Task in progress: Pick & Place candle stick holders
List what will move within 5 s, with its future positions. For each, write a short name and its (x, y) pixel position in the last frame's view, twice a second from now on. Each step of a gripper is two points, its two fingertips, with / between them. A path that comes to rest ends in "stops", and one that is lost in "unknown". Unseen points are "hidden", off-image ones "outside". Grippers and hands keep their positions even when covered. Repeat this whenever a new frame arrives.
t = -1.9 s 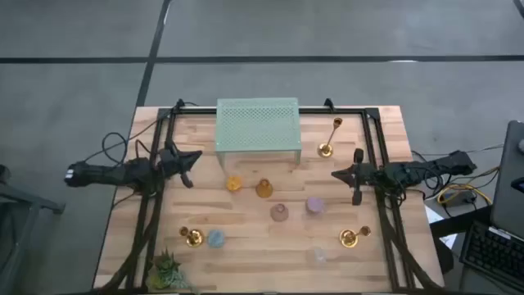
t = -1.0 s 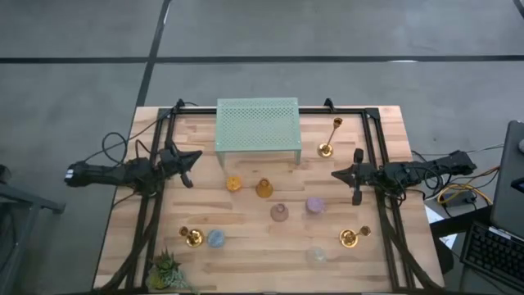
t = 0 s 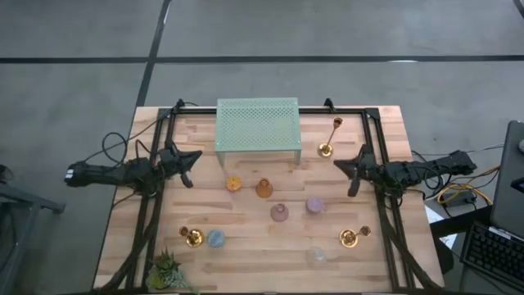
tall gold candlestick holder: (330, 138) (330, 138) (330, 138) (330, 138) (330, 138) (330, 138) (328, 134) (324, 120) (314, 109) (298, 103) (282, 97)
robot's right gripper: (334, 161)/(334, 161) (339, 149)/(344, 144) (336, 141)/(343, 137) (333, 136)/(339, 132) (331, 132)/(338, 128) (331, 129)/(335, 127) (328, 124)/(328, 123) (322, 108)/(322, 108) (309, 96)/(309, 96) (286, 90)/(287, 90) (277, 84)/(278, 84)

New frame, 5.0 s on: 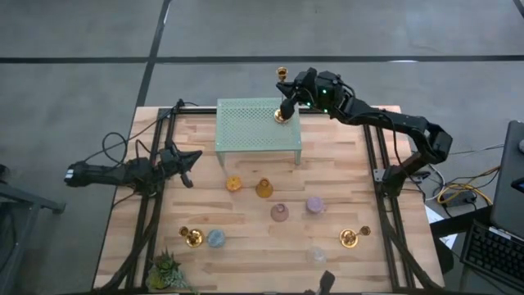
robot's right gripper: (277, 84)/(278, 84) (277, 82)/(277, 82) (280, 76)/(280, 76) (278, 77)/(278, 76) (278, 80)/(280, 78) (285, 82)/(289, 78) (295, 103)/(299, 96) (305, 141)/(307, 133) (319, 175)/(320, 167) (331, 185)/(332, 178) (332, 185)/(332, 179)

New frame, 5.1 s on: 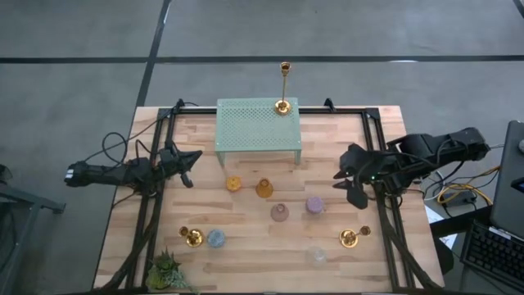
robot's right gripper: (333, 186)/(334, 179) (339, 190)/(339, 183) (356, 201)/(357, 195) (370, 221)/(372, 215) (378, 237)/(380, 230) (364, 245)/(369, 232) (356, 242)/(362, 229) (353, 239)/(358, 229) (355, 236)/(356, 232) (357, 231)/(357, 231) (354, 225)/(354, 225)

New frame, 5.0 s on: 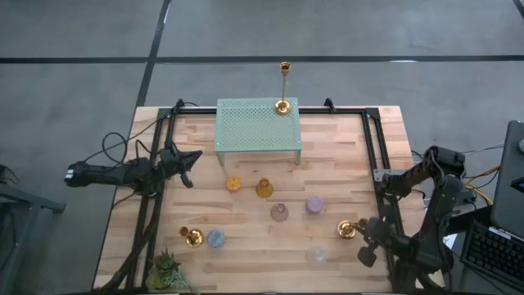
medium gold candlestick holder: (352, 227) (350, 223) (349, 220) (347, 212) (344, 209) (341, 206) (335, 197) (322, 177) (309, 157) (293, 133) (286, 118)
robot's right gripper: (354, 225)/(354, 225) (351, 220)/(351, 220) (351, 216)/(351, 216) (348, 207)/(349, 207) (344, 203)/(344, 203) (342, 203)/(343, 203) (338, 194)/(338, 194) (326, 170)/(326, 170) (310, 150)/(310, 150) (293, 126)/(294, 126) (285, 113)/(285, 113)

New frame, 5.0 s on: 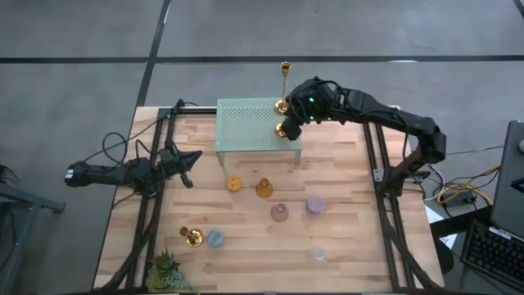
robot's right gripper: (285, 113)/(285, 113) (283, 108)/(283, 108) (283, 106)/(284, 106) (282, 104)/(282, 104) (281, 105)/(283, 104) (280, 107)/(285, 102) (285, 110)/(291, 101) (288, 112)/(295, 103) (282, 113)/(287, 105) (279, 108)/(282, 104) (281, 106)/(281, 106)

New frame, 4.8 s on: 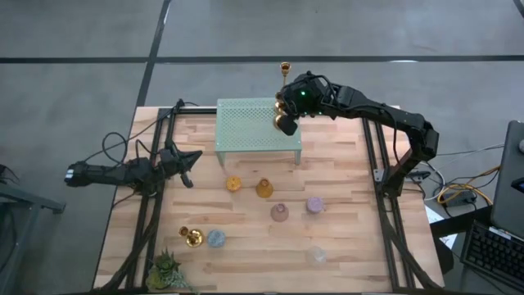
robot's right gripper: (281, 106)/(281, 106) (283, 109)/(283, 108) (288, 115)/(288, 115) (300, 124)/(300, 124) (307, 137)/(307, 137) (313, 161)/(313, 161) (325, 175)/(325, 175) (331, 176)/(331, 176) (333, 178)/(333, 178) stops

